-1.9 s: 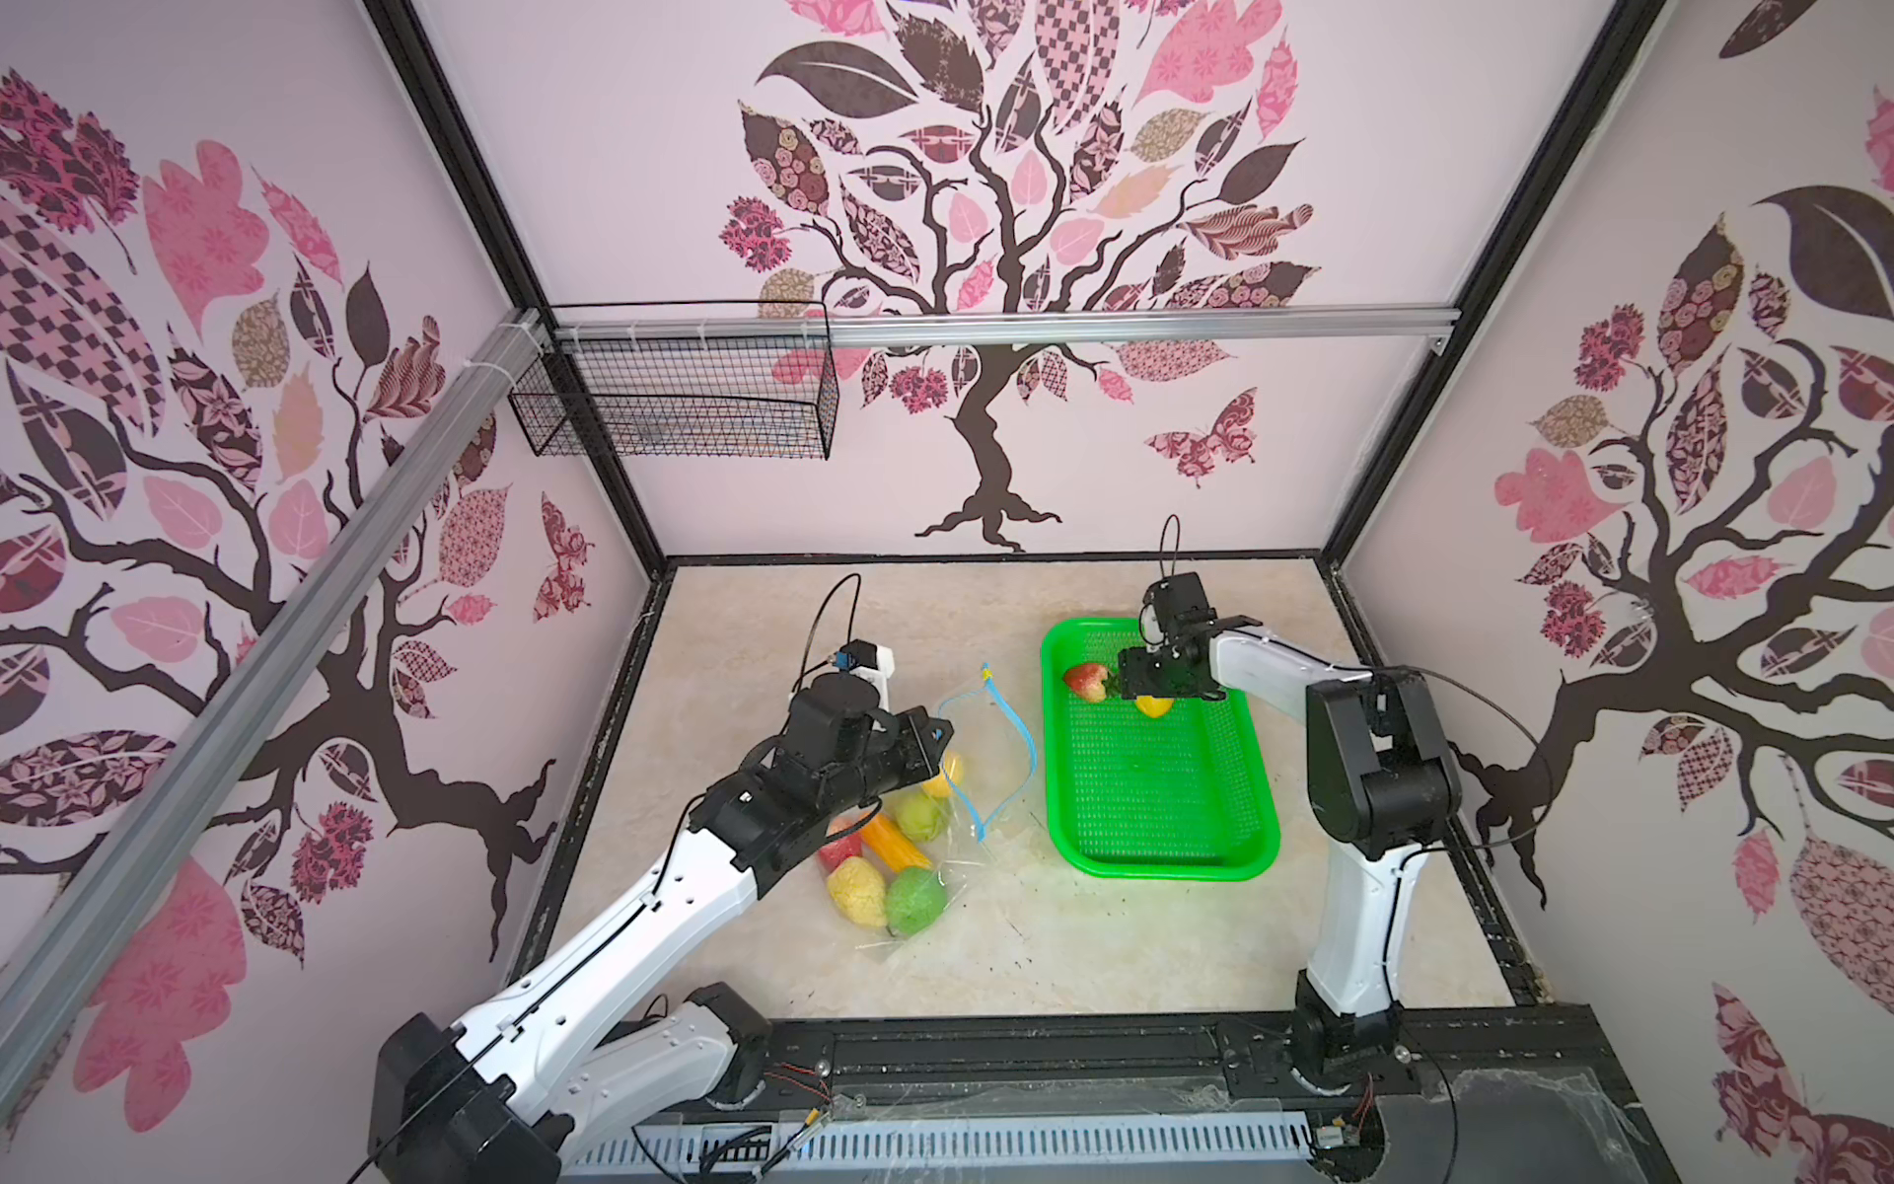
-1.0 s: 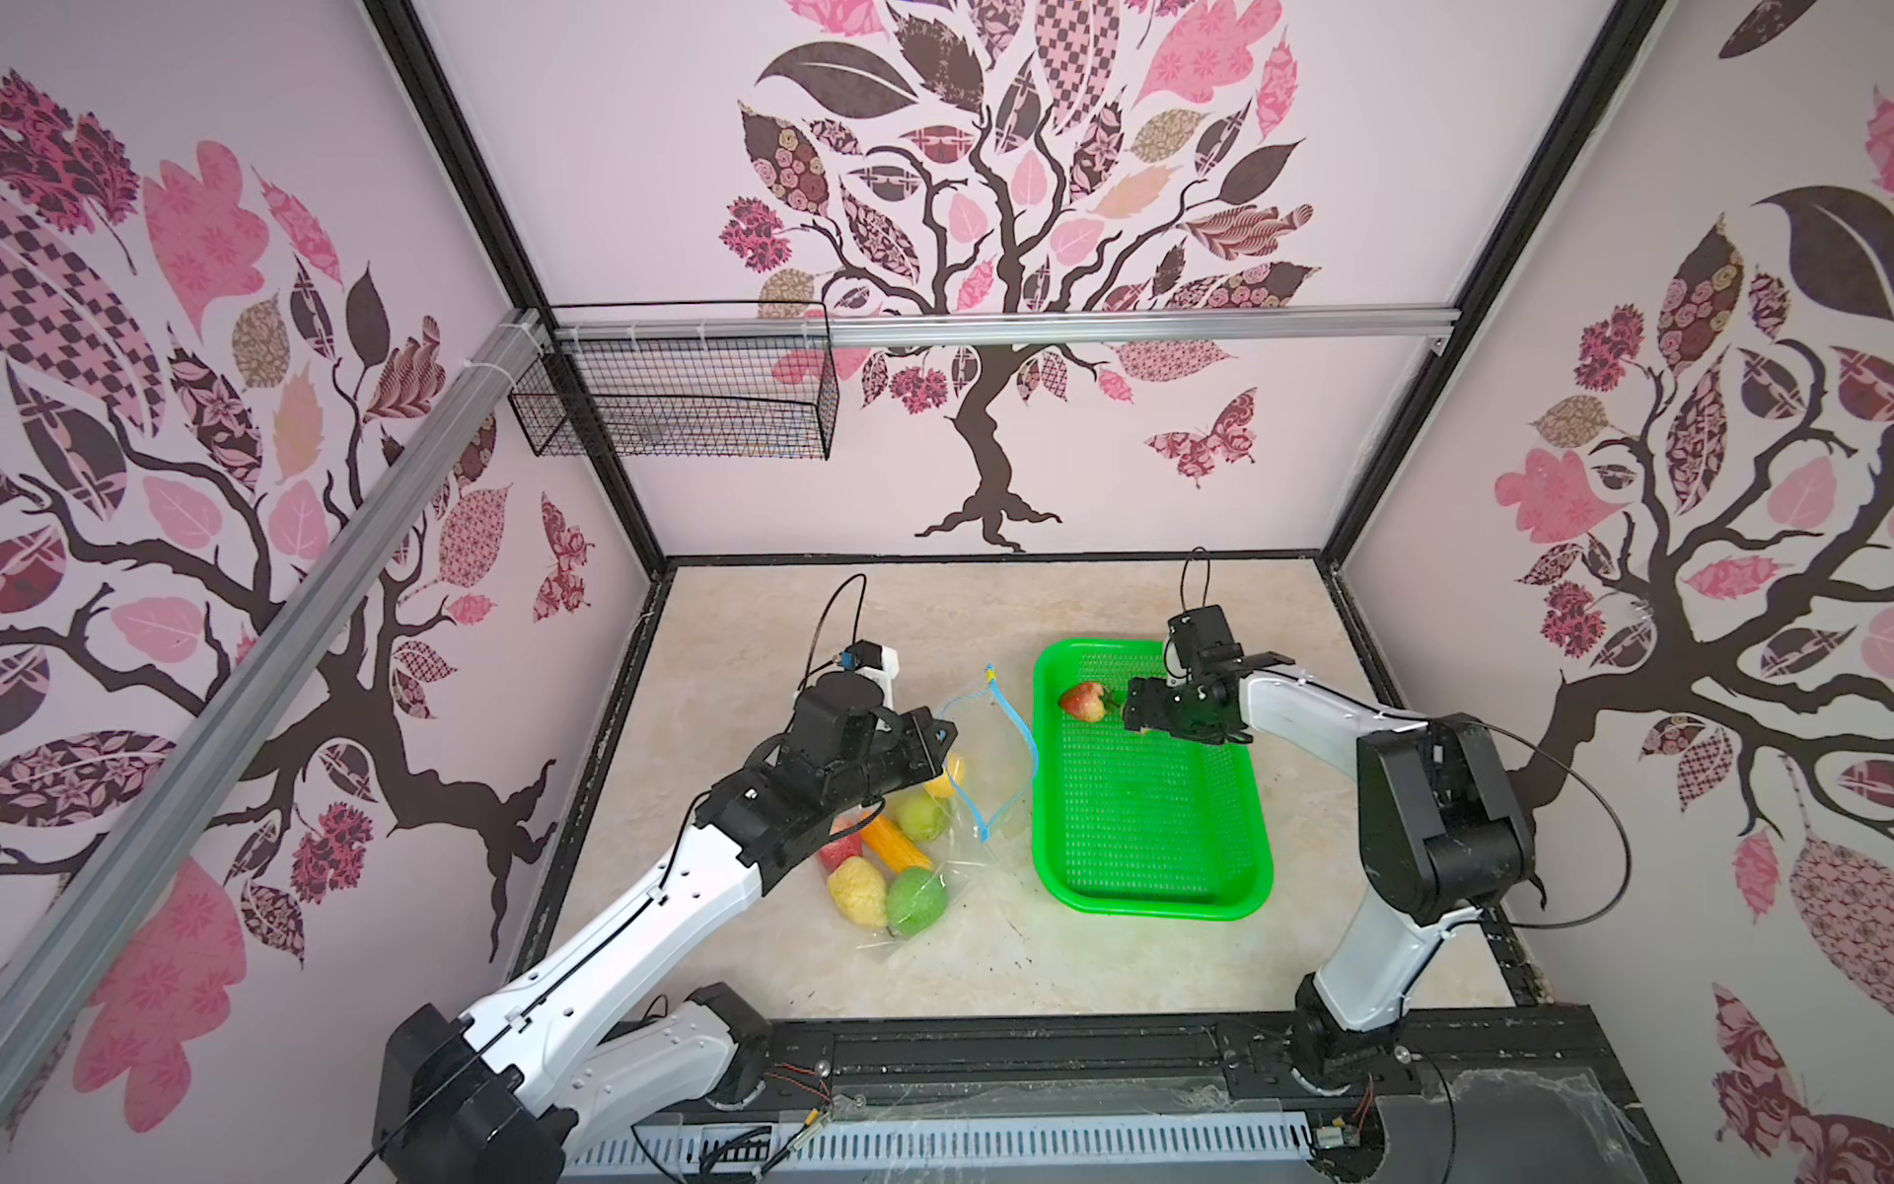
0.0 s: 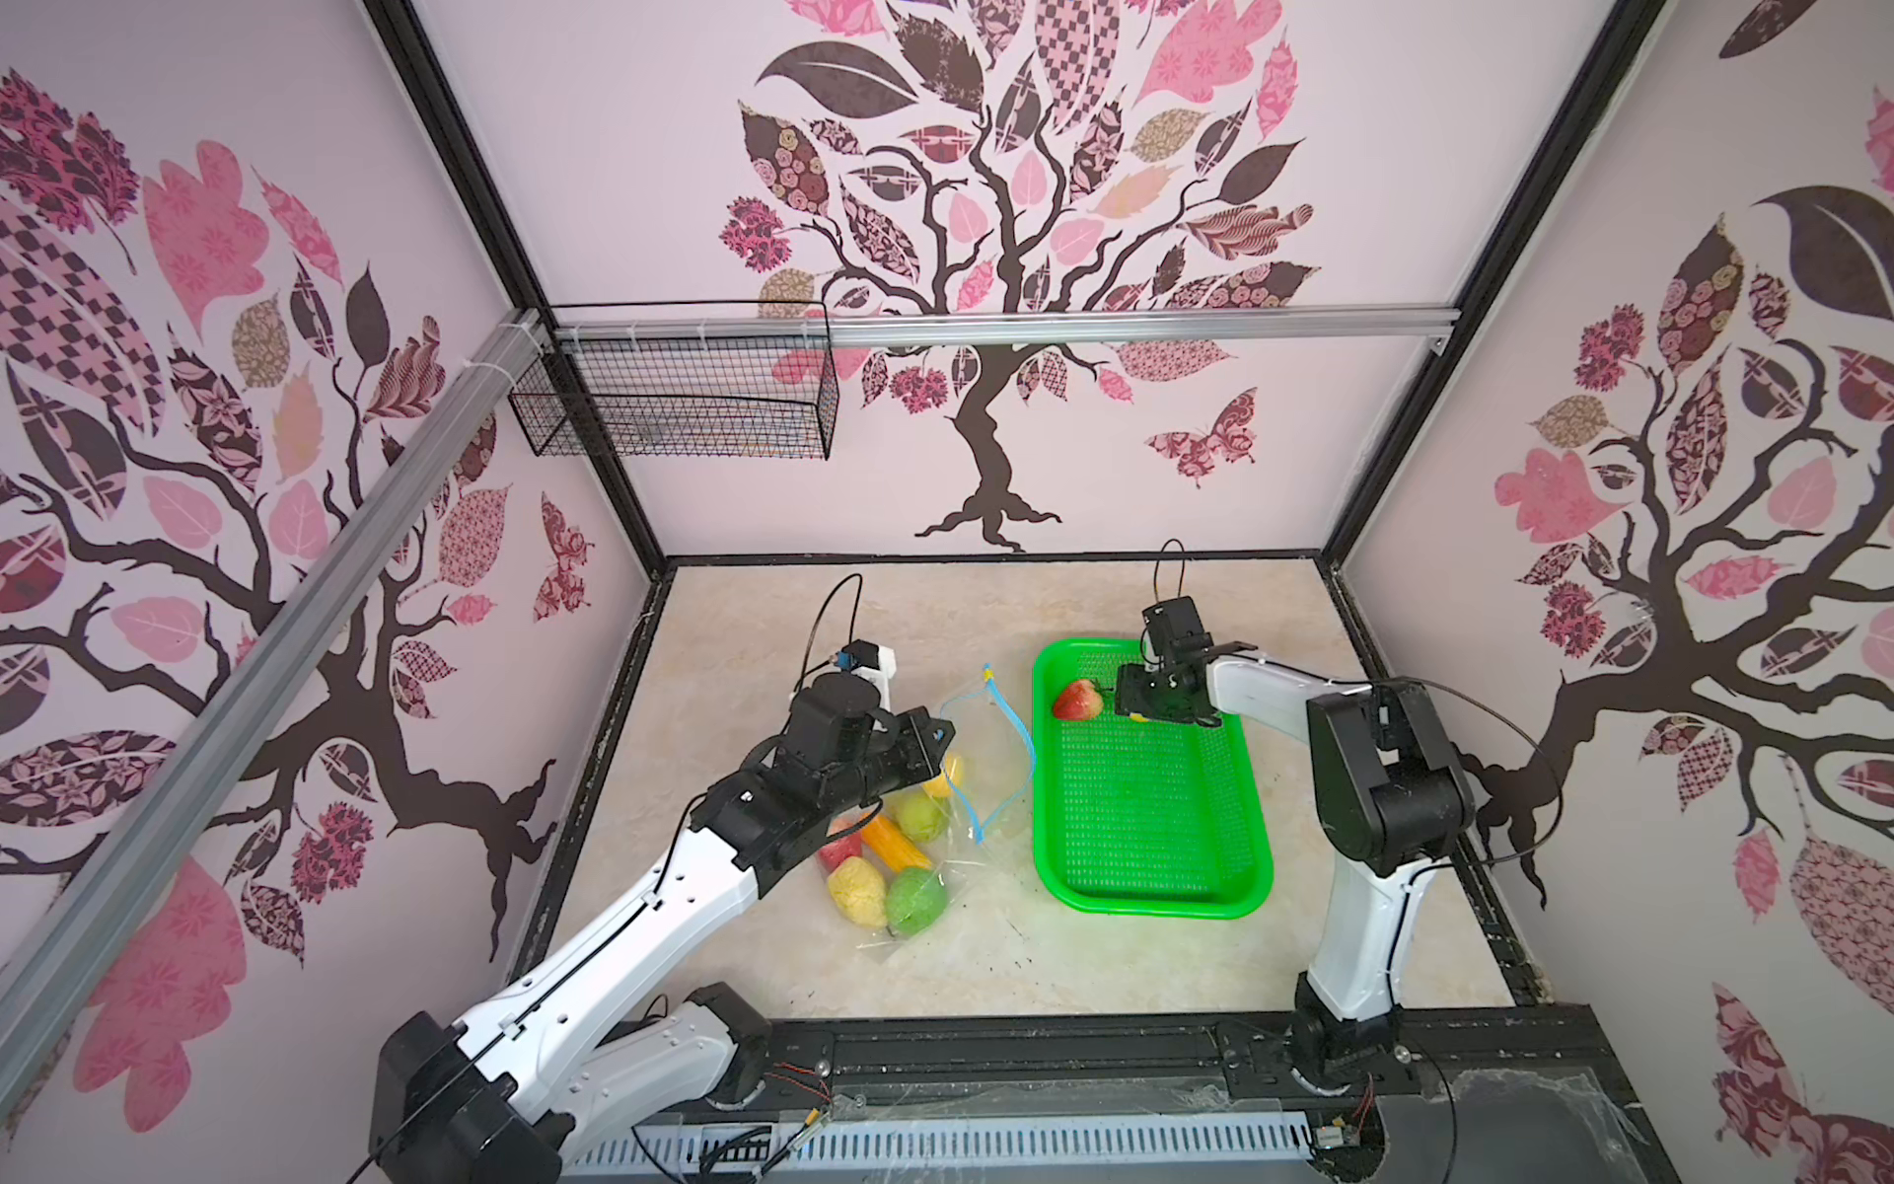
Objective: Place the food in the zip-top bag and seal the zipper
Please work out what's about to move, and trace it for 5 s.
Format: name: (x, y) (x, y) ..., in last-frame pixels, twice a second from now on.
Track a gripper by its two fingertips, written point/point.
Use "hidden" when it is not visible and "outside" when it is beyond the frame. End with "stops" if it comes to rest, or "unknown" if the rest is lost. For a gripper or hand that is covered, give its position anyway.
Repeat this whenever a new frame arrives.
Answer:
small yellow-orange citrus: (1139, 707) hidden (1089, 690) (1030, 731) (985, 767) (974, 781) (972, 779) (971, 778) (958, 773) stops
robot's right gripper: (1116, 698)/(1156, 704) (1123, 701)/(1155, 706) (1110, 673)/(1141, 674) (993, 735)/(1015, 718) (960, 785)/(982, 769) (954, 790)/(982, 773) (944, 792)/(988, 768) (955, 758)/(1003, 730) (1052, 689)/(1121, 681) (1114, 694)/(1184, 708) (1081, 686)/(1142, 709)

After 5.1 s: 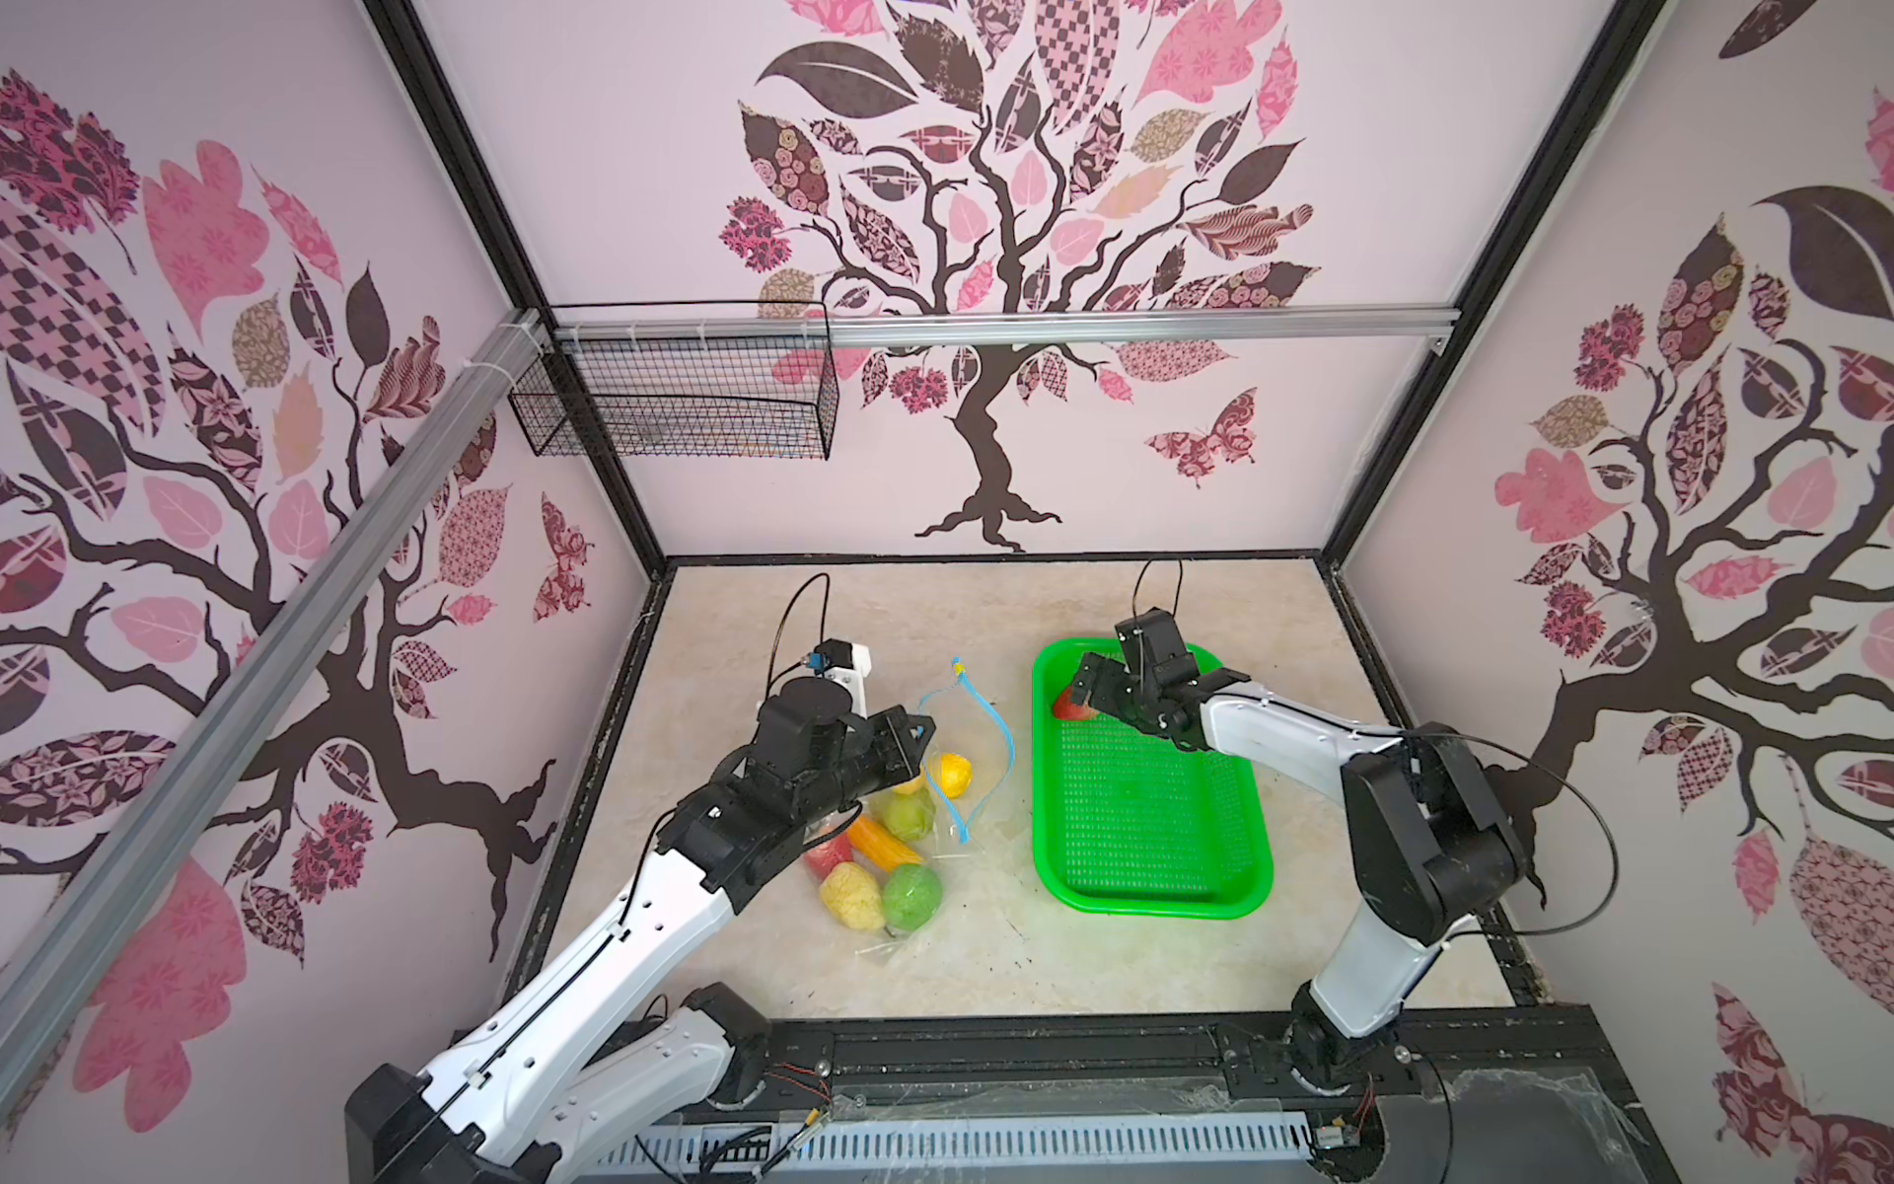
red strawberry: (1077, 699) (1074, 702) (1093, 708) (1098, 710) (1095, 710) (1101, 709) (1116, 705) (1065, 695) (1001, 720) (972, 747) (964, 759)
robot's right gripper: (1075, 679)/(1135, 703) (1067, 688)/(1125, 714) (1081, 704)/(1135, 723) (1091, 698)/(1154, 715) (1074, 689)/(1130, 703) (1088, 699)/(1127, 709) (1099, 700)/(1137, 708) (1052, 659)/(1085, 655) (965, 733)/(992, 718) (952, 758)/(982, 747) (946, 786)/(993, 767)

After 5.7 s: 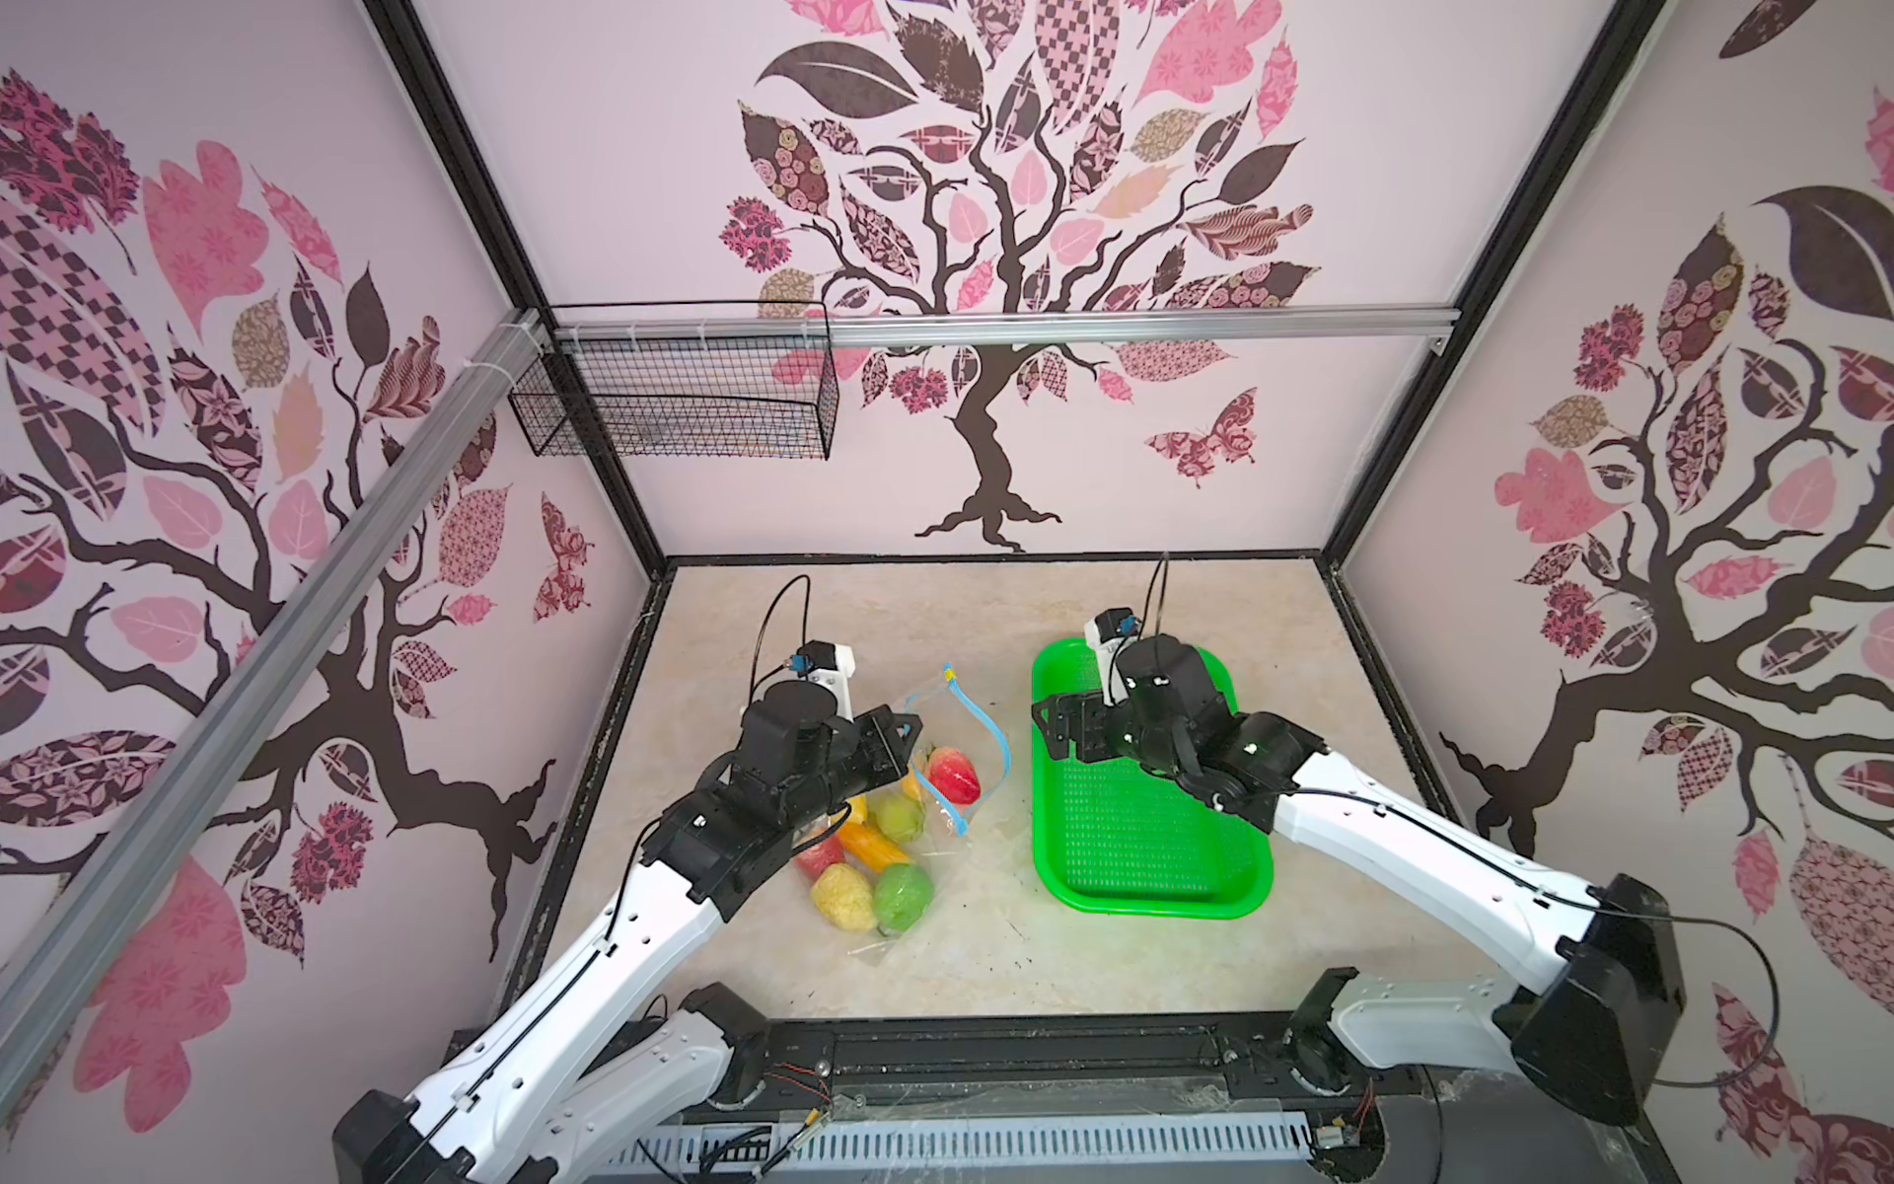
green plastic basket: (1148, 778) (1148, 778) (1191, 769) stops
clear zip-top bag with blue zipper: (906, 808) (900, 808) (900, 808) (900, 808) (901, 808) (903, 808) (903, 808) (903, 808) (942, 744) (971, 761) (972, 812)
small yellow-orange citrus: (926, 781) (918, 781) (917, 781) (917, 781) (917, 781) (917, 781) (917, 781) (917, 781) (935, 710) (929, 748) (912, 804)
red strawberry: (953, 776) (942, 773) (941, 773) (943, 773) (948, 773) (950, 773) (949, 773) (947, 773) hidden (962, 861) (959, 868)
round green fruit: (903, 894) (903, 894) (903, 894) (903, 894) (903, 894) (903, 894) (903, 894) (903, 894) (972, 816) (1007, 835) (996, 890)
pale yellow fruit: (843, 897) (843, 897) (843, 897) (843, 897) (843, 897) (843, 897) (843, 897) (843, 897) hidden (944, 894) (938, 904)
red-yellow peach: (817, 855) (817, 855) (817, 855) (817, 855) (817, 855) (817, 855) (817, 855) (817, 855) hidden (906, 861) (897, 873)
light green pear: (897, 814) (891, 814) (891, 814) (891, 814) (894, 814) (897, 814) (896, 814) (894, 814) (942, 764) (954, 788) (940, 833)
bright yellow pear: (849, 811) (846, 811) (846, 811) (846, 811) (846, 811) (846, 811) (846, 811) (846, 811) (917, 745) (928, 776) (894, 832)
robot's left gripper: (918, 724)/(919, 723) (904, 725)/(906, 724) (905, 725)/(906, 725) (905, 725)/(907, 725) (911, 727)/(912, 726) (912, 728)/(913, 727) (912, 728)/(914, 728) (913, 729)/(915, 728) (925, 712)/(926, 711) (971, 703)/(972, 702) (911, 706)/(971, 691)
robot's right gripper: (1031, 711)/(1097, 700) (1014, 777)/(1082, 763) (1078, 773)/(1149, 760) (1035, 725)/(1086, 715) (968, 735)/(992, 725) (969, 742)/(984, 735) (977, 723)/(1018, 703) (975, 732)/(977, 731) (965, 663)/(966, 662) (964, 654)/(965, 652) (989, 736)/(991, 734)

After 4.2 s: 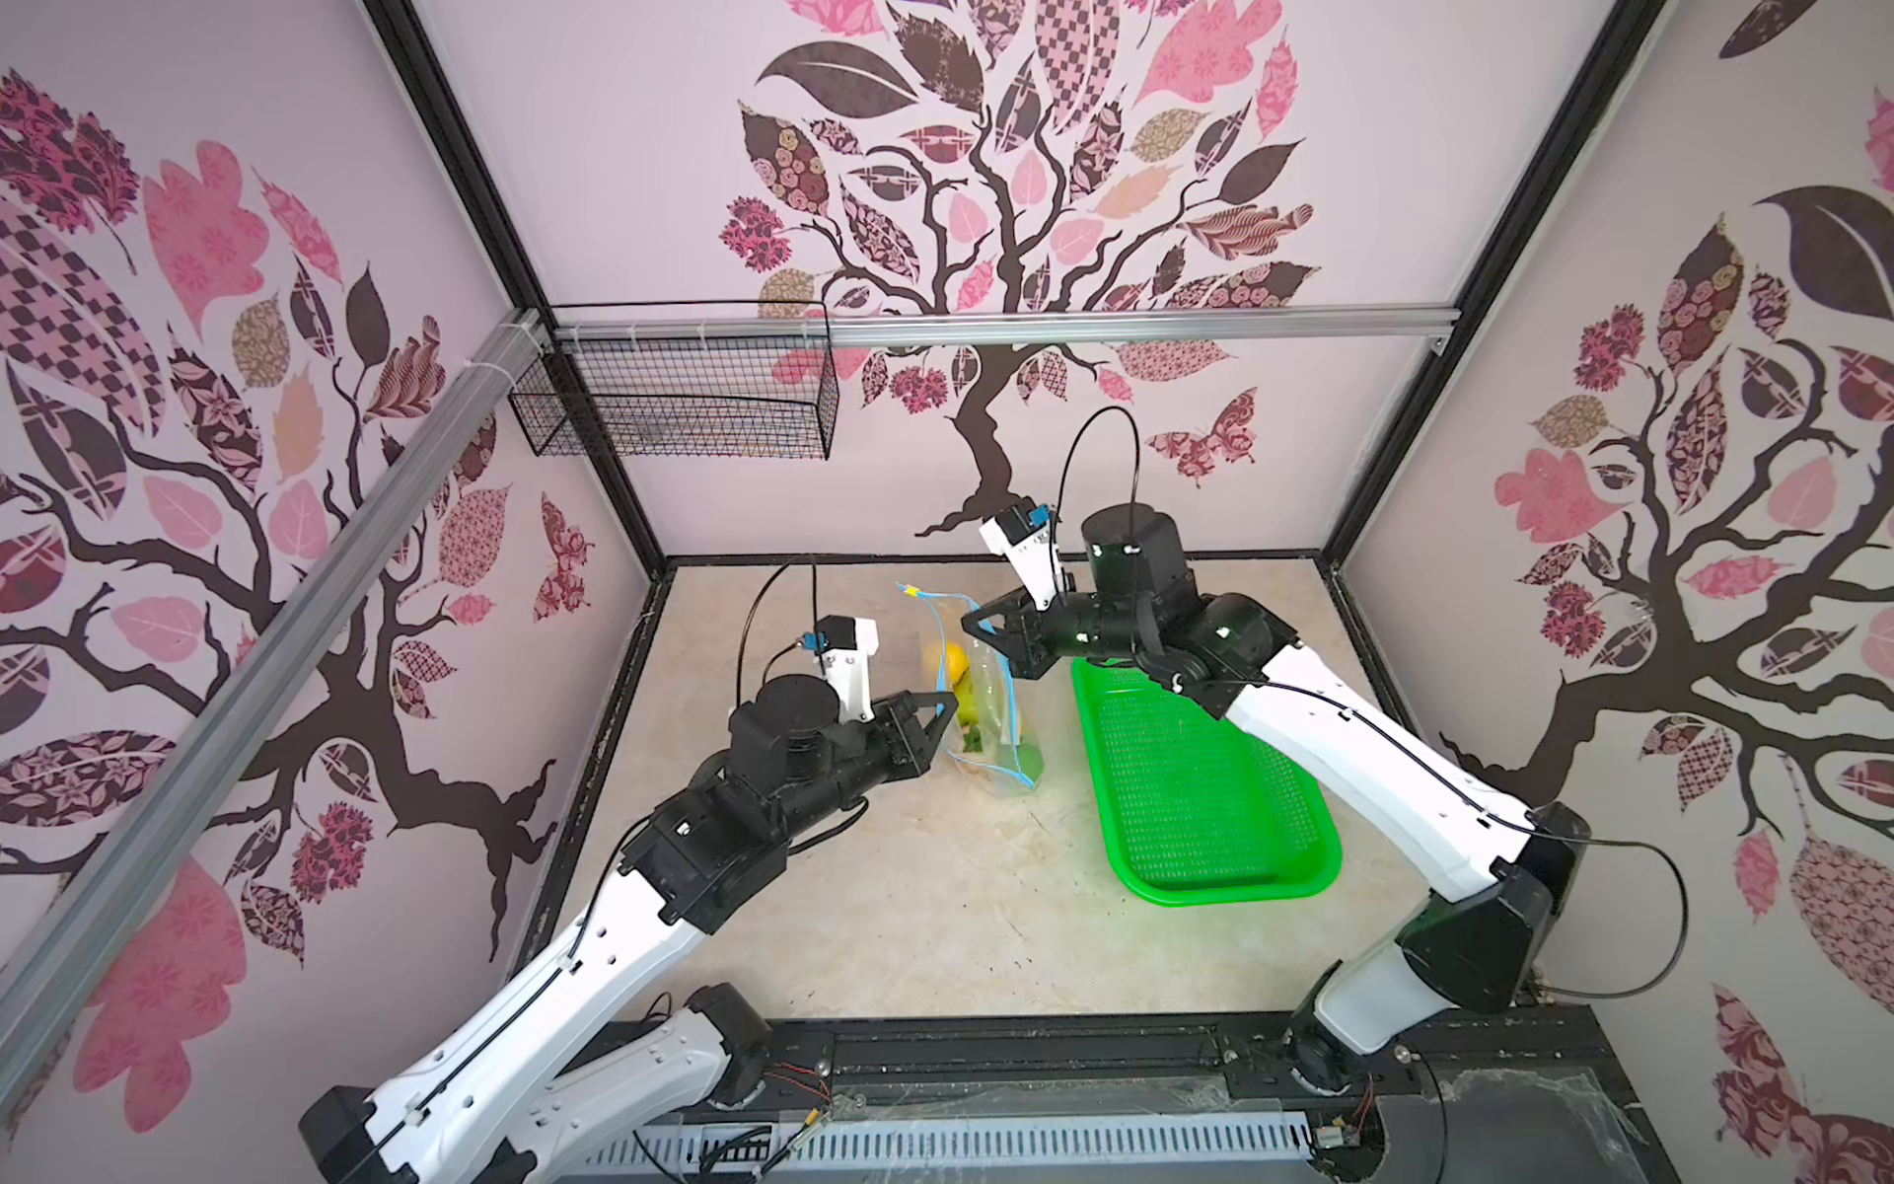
clear zip-top bag with blue zipper: (968, 704) (974, 799) (972, 820) stops
small yellow-orange citrus: (950, 663) (914, 805) stops
round green fruit: (1018, 764) (1000, 882) stops
light green pear: (974, 731) (941, 826) stops
bright yellow pear: (965, 702) (903, 826) (888, 836) stops
robot's left gripper: (952, 701)/(954, 701) (977, 713)/(991, 708) (852, 681)/(912, 665) (890, 658)/(930, 658) (919, 657)/(948, 664) (937, 661)/(947, 663) (939, 668)/(941, 669) (937, 678)/(938, 678) stops
robot's right gripper: (963, 624)/(965, 623) (970, 695)/(971, 694) (986, 731)/(987, 730) (981, 720)/(982, 719) (979, 721)/(980, 720) (977, 718)/(978, 717) (980, 715)/(981, 714) (976, 694)/(988, 678) (945, 693)/(957, 668) (941, 711)/(954, 682) (940, 690)/(951, 665)

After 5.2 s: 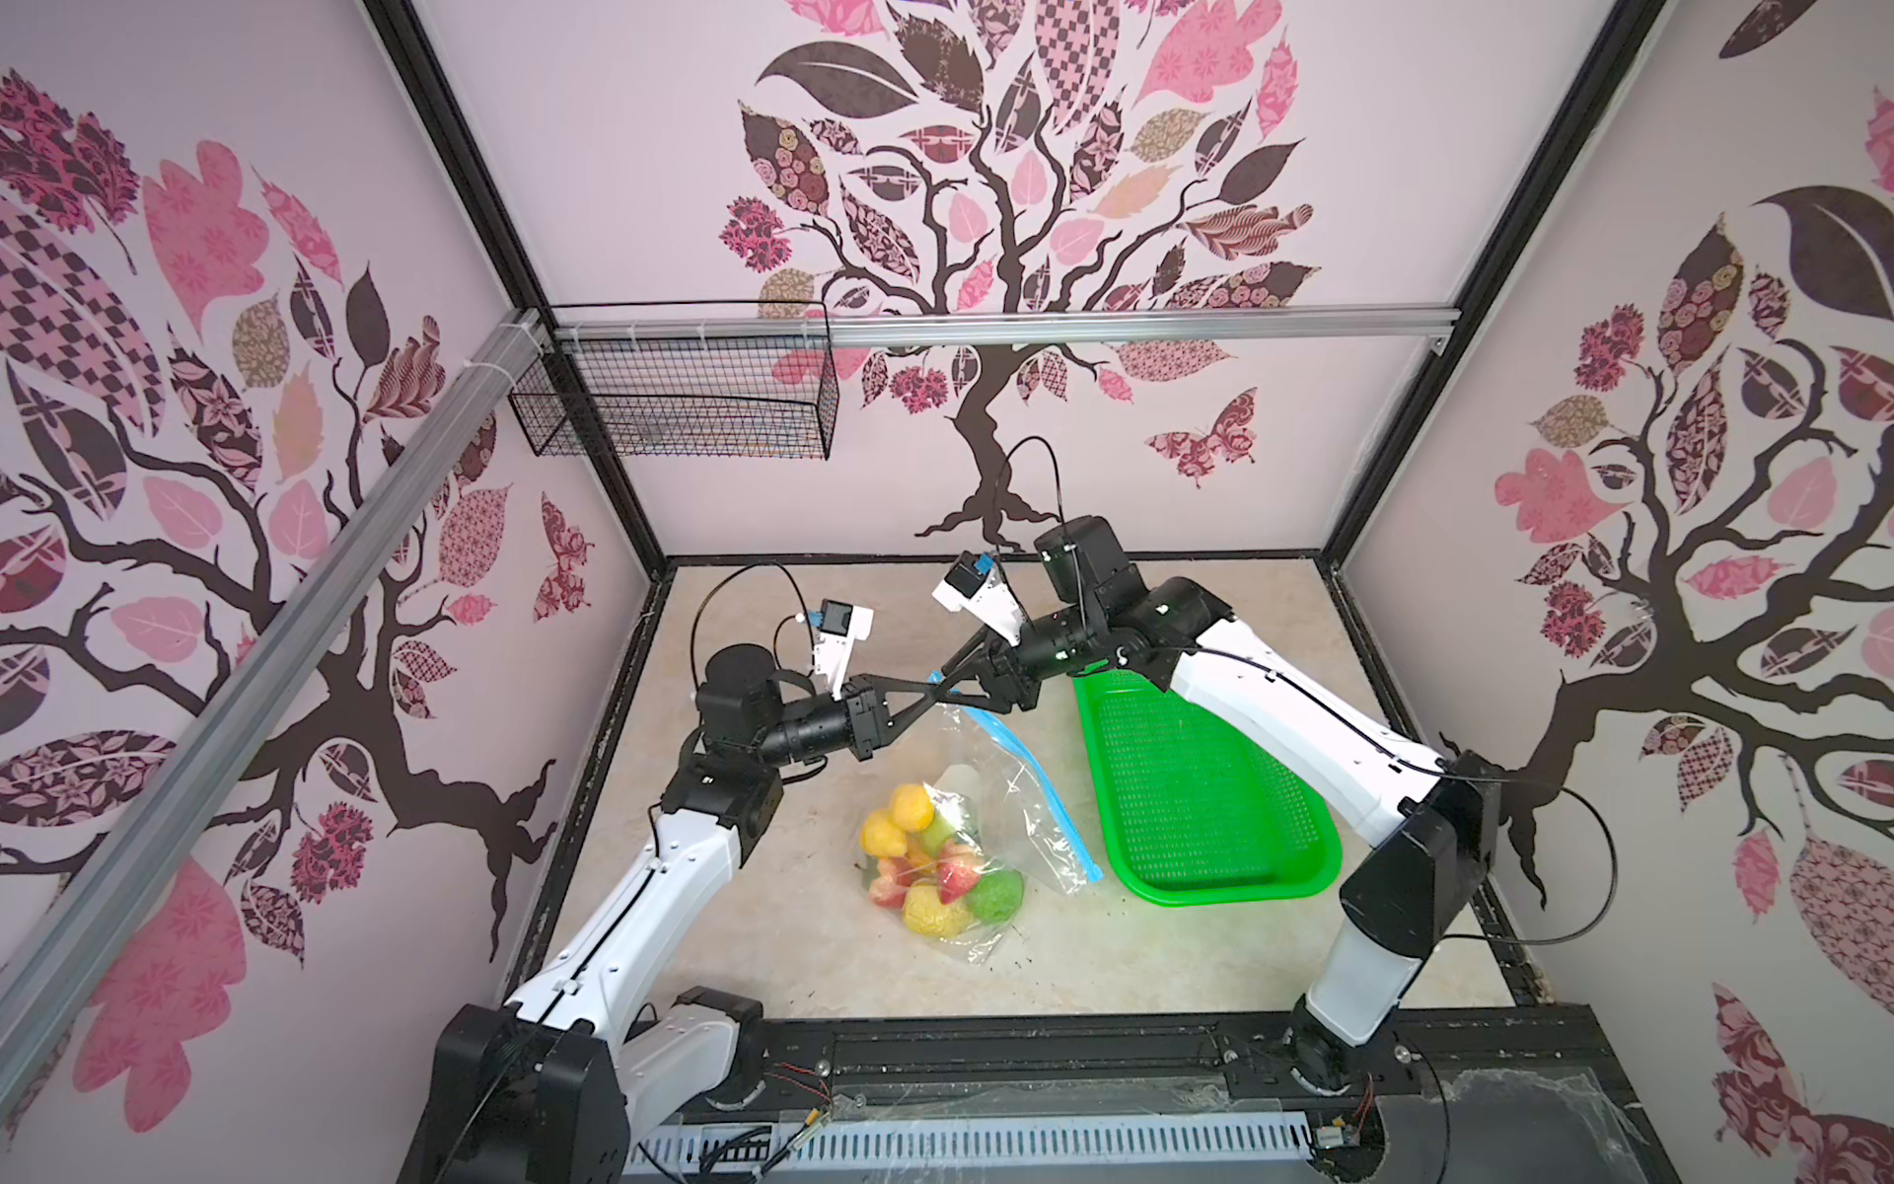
clear zip-top bag with blue zipper: (971, 823) (971, 823) (971, 823) (969, 820) (962, 811) (942, 783) (935, 777) (932, 772) (929, 770) stops
small yellow-orange citrus: (912, 808) (913, 804) (914, 799) (910, 803) (903, 805) (893, 775) (887, 772) (881, 769) stops
red strawberry: (959, 870) (957, 866) (956, 861) (955, 863) (953, 858) (935, 836) (932, 828) (929, 822) (929, 816) (929, 812) (930, 799)
round green fruit: (994, 891) (993, 889) (991, 888) (991, 887) (988, 882) (970, 856) (968, 845) (968, 839) (968, 834) (967, 829) (967, 818)
pale yellow fruit: (935, 906) (935, 906) (935, 906) (935, 906) (932, 906) (914, 870) (914, 867) (914, 864) stops
red-yellow peach: (891, 882) (889, 881) (888, 879) (887, 883) (882, 885) (872, 844) stops
light green pear: (938, 832) (943, 823) (947, 814) (945, 818) (938, 820) (922, 793) (916, 790) (911, 787) stops
bright yellow pear: (882, 838) (883, 835) (885, 832) (883, 836) (876, 841) (869, 799) (863, 800) stops
robot's left gripper: (939, 692)/(940, 693) (939, 693)/(939, 694) (936, 697)/(936, 697) (931, 692)/(932, 692) (919, 680)/(920, 680) (903, 652)/(904, 652) (887, 640)/(888, 640) (881, 638)/(883, 638) (874, 633)/(875, 633) (877, 633)/(878, 633) (846, 631)/(848, 631)
robot's right gripper: (937, 695)/(946, 673) (940, 689)/(942, 684) (944, 701)/(946, 697) (956, 708)/(959, 704) (978, 720)/(981, 716) (998, 737)/(1002, 731) (1028, 769)/(1033, 764) (1044, 784)/(1050, 779) (1057, 796)/(1064, 790) (1049, 773)/(1081, 746) (1094, 695)/(1170, 673)

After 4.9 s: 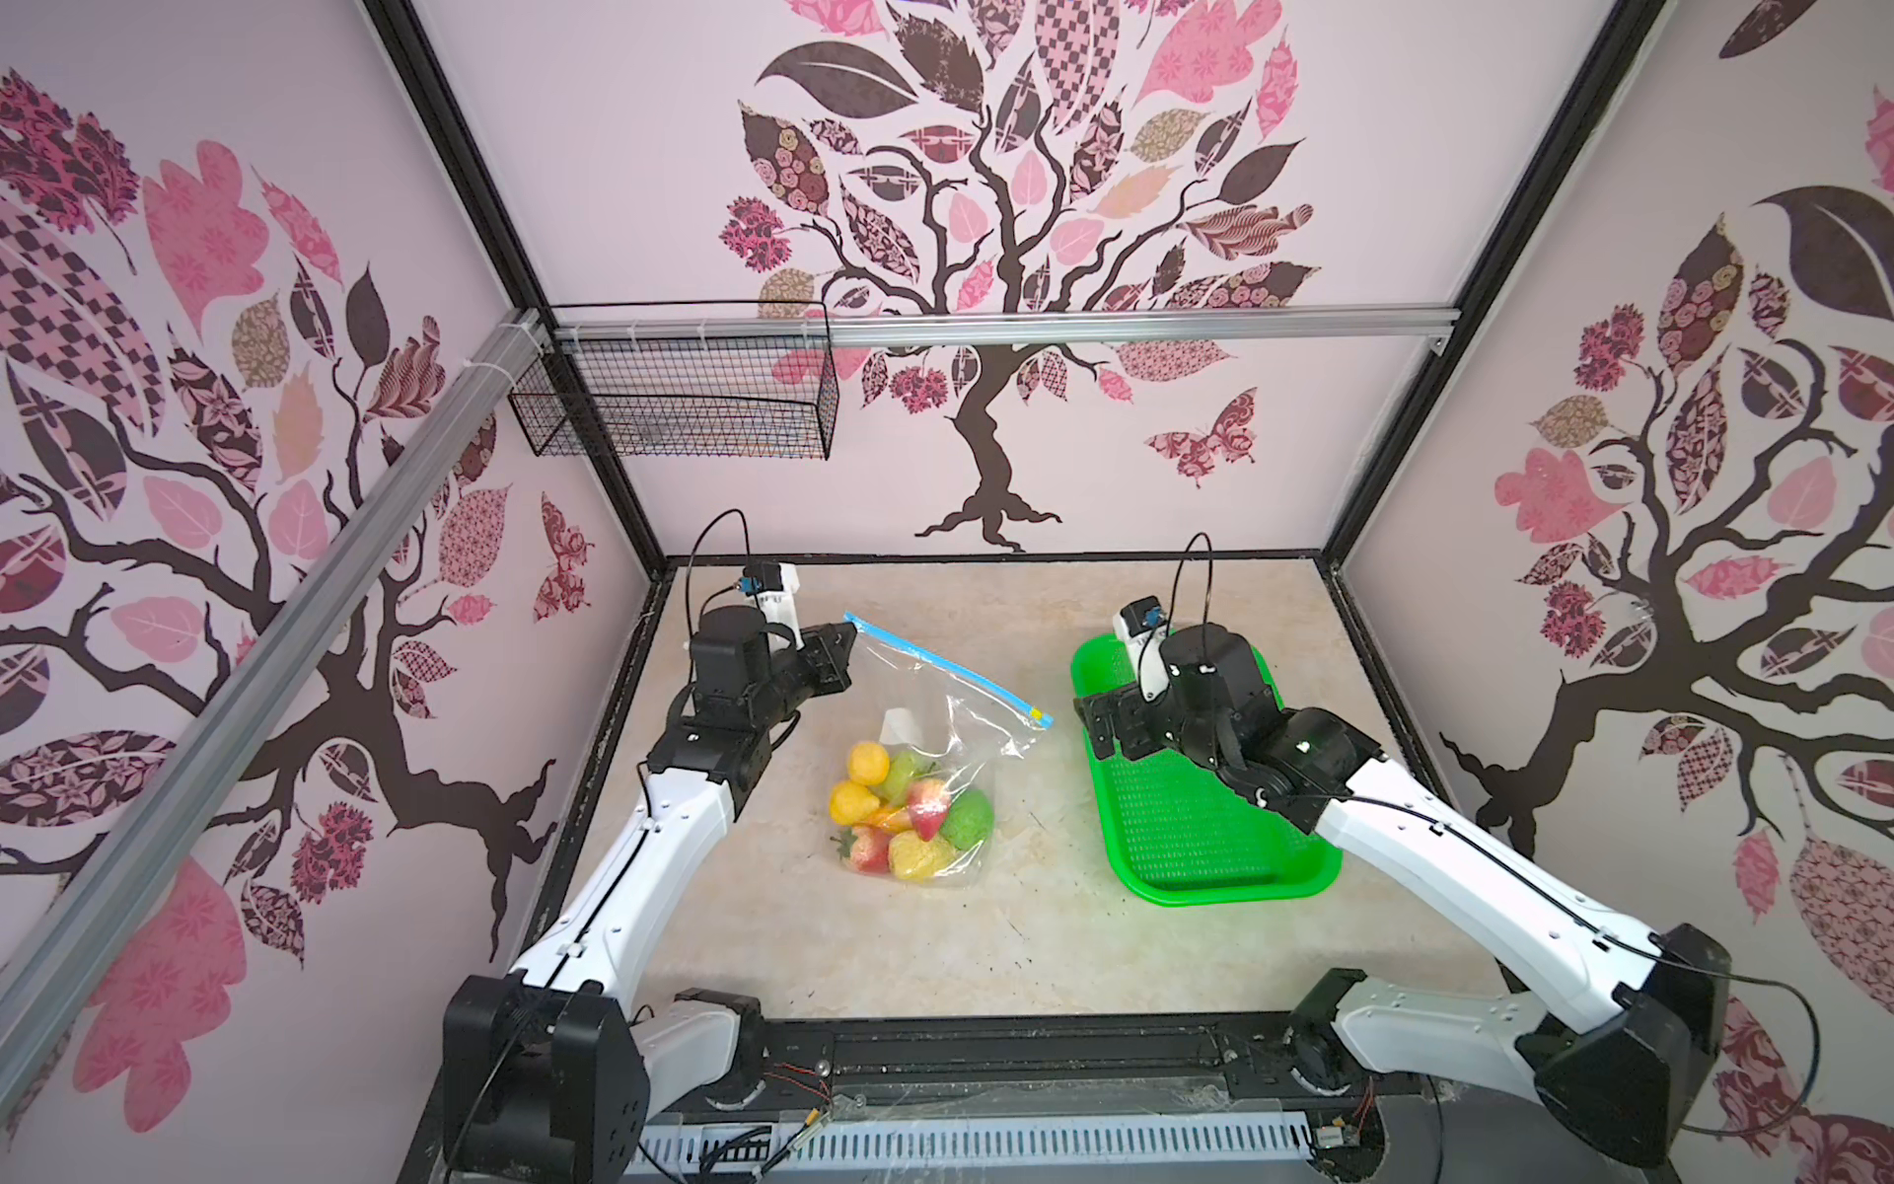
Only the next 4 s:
red strawberry: (929, 802) (935, 787) (938, 778) (938, 776) (938, 776) stops
robot's left gripper: (851, 628)/(852, 628) (843, 644)/(844, 644) (804, 630)/(865, 604) (704, 660)/(781, 632) (676, 725)/(750, 699) (670, 731)/(743, 705) (690, 720)/(761, 698) (706, 721)/(776, 704) (709, 719)/(780, 703)
robot's right gripper: (1077, 703)/(1149, 676) (1148, 684)/(1228, 678) (1187, 691)/(1262, 696) (1214, 697)/(1288, 705) (1211, 690)/(1282, 695) (1185, 707)/(1251, 702) (1184, 706)/(1249, 700) (1195, 697)/(1262, 696) (1196, 696)/(1263, 696)

